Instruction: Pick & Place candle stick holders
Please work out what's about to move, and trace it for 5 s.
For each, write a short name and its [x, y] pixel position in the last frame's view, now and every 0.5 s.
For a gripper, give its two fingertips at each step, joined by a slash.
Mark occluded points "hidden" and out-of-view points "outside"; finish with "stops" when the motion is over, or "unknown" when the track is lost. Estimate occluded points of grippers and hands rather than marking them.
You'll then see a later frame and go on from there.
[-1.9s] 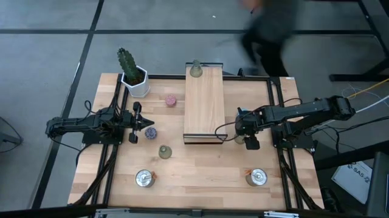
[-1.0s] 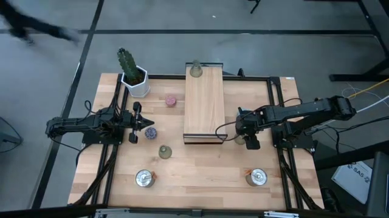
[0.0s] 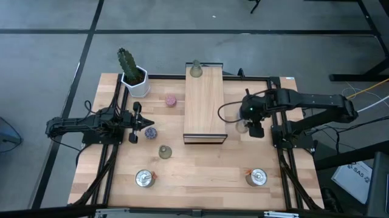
green glass candle holder: [243, 125] [243, 117] [235, 108] [229, 104] [227, 103] [227, 103] [226, 103] [224, 102] [218, 101] [215, 90] [215, 77]
robot's right gripper: [245, 126]/[244, 118] [245, 117]/[245, 109] [237, 106]/[237, 98] [228, 103]/[228, 96] [228, 103]/[228, 95] [228, 103]/[228, 95] [227, 103]/[227, 95] [223, 102]/[224, 95] [218, 101]/[219, 93] [214, 90]/[215, 83] [214, 75]/[217, 69]

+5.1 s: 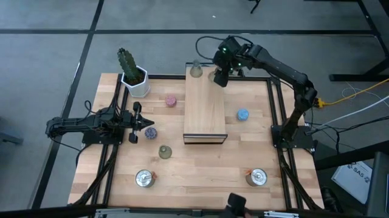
robot's right gripper: [215, 74]/[218, 68] [214, 74]/[216, 68] [212, 73]/[216, 66] [212, 69]/[216, 61] [220, 75]/[224, 68] [222, 84]/[225, 79] [223, 86]/[224, 83] [220, 86]/[221, 84] [219, 85]/[220, 83] stops

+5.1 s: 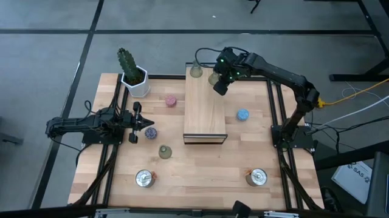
green glass candle holder: [215, 77] [213, 75] [212, 73] [211, 71] stops
robot's right gripper: [219, 82]/[219, 82] [216, 76]/[216, 76] [213, 69]/[213, 69] [212, 72]/[212, 72] [209, 72]/[209, 72] [209, 68]/[209, 68] [210, 68]/[210, 68] [214, 74]/[214, 74] [221, 81]/[221, 81] [234, 93]/[234, 93] [245, 104]/[245, 104]

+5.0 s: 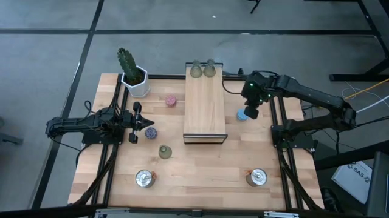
robot's right gripper: [245, 104]/[245, 104] [247, 114]/[248, 112] [245, 118]/[249, 110] [244, 120]/[250, 111] [240, 120]/[247, 111] [238, 119]/[246, 109] stops

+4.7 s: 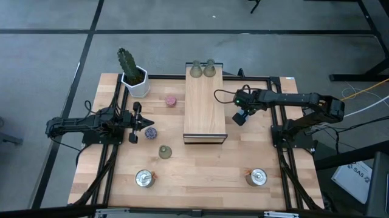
light blue candle holder: [243, 114] [243, 114] [243, 114] [243, 114] [243, 114] [243, 114] [243, 114] [243, 113] [243, 110] [244, 103] [241, 95]
robot's right gripper: [238, 117]/[247, 108] [238, 119]/[247, 110] [238, 119]/[247, 110] [237, 119]/[247, 110] [238, 120]/[247, 111] [238, 119]/[246, 111] [238, 119]/[246, 111] [239, 119]/[246, 112] [241, 117]/[248, 110] [240, 110]/[247, 102] [238, 103]/[245, 94]

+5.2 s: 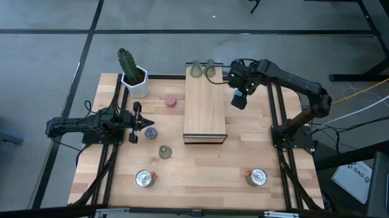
light blue candle holder: [239, 92] [228, 91] [219, 93] [216, 96] stops
robot's right gripper: [237, 101]/[242, 91] [227, 101]/[230, 89] [219, 101]/[221, 90] [216, 102]/[218, 91] [217, 103]/[219, 92] [217, 103]/[219, 92] [216, 103]/[218, 92] [216, 103]/[219, 91] [217, 104]/[219, 91] [218, 103]/[220, 89] [223, 102]/[226, 87]

